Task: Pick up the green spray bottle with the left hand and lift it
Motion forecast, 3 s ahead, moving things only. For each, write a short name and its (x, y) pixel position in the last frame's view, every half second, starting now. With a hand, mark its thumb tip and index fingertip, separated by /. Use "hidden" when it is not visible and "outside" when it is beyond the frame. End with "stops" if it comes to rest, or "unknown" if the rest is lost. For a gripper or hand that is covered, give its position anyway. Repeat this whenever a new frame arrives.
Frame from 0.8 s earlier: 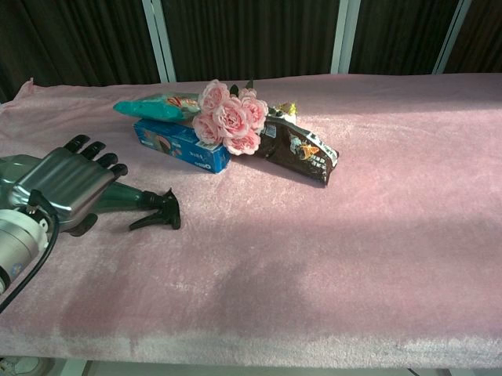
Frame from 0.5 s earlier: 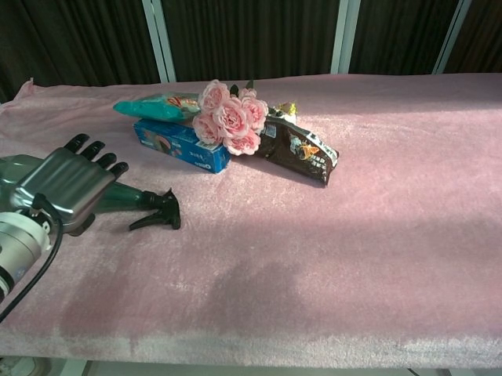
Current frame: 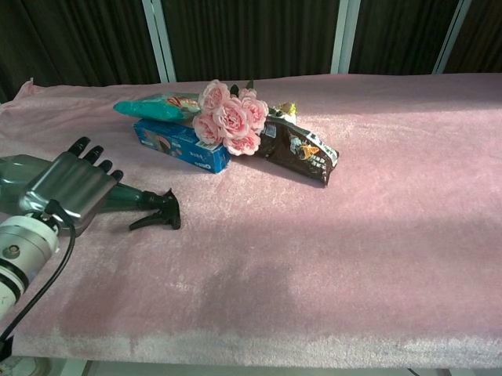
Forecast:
green spray bottle: (69, 192) (76, 159) (81, 125) (80, 118) (78, 139) (80, 141) (70, 141)
left robot hand: (89, 216)/(120, 174) (96, 180)/(117, 137) (84, 129)/(86, 82) (59, 99)/(43, 52) (58, 125)/(46, 83) (58, 128)/(39, 80) (50, 131)/(24, 76)

